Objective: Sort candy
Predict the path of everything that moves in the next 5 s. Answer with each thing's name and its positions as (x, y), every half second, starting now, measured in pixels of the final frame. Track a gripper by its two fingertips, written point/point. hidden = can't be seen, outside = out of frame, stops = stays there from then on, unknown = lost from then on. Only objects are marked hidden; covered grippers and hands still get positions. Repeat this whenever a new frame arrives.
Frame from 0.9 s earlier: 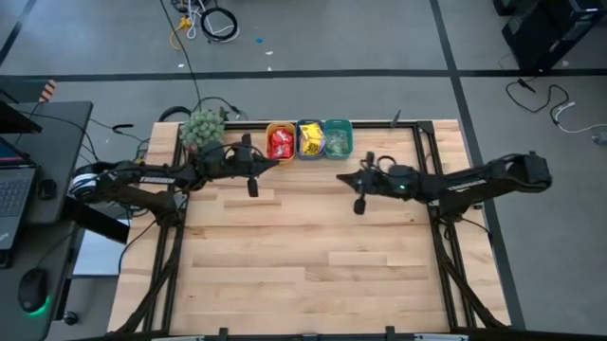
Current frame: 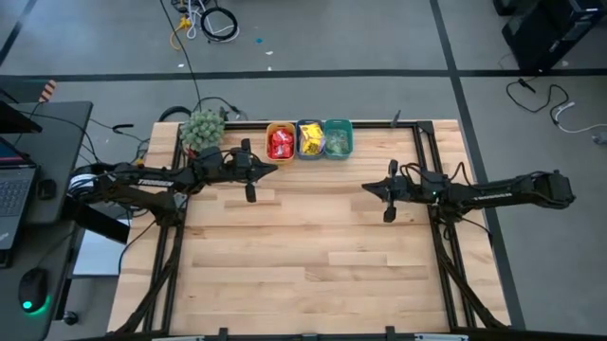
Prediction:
robot's left gripper: (278, 167)/(278, 168) (273, 169)/(273, 169) (254, 175)/(254, 175) (245, 177)/(245, 177) (236, 177)/(236, 177) stops
robot's right gripper: (362, 185)/(362, 185) (370, 192)/(370, 192) (376, 185)/(376, 185) (377, 181)/(377, 181) (378, 179)/(378, 179) stops

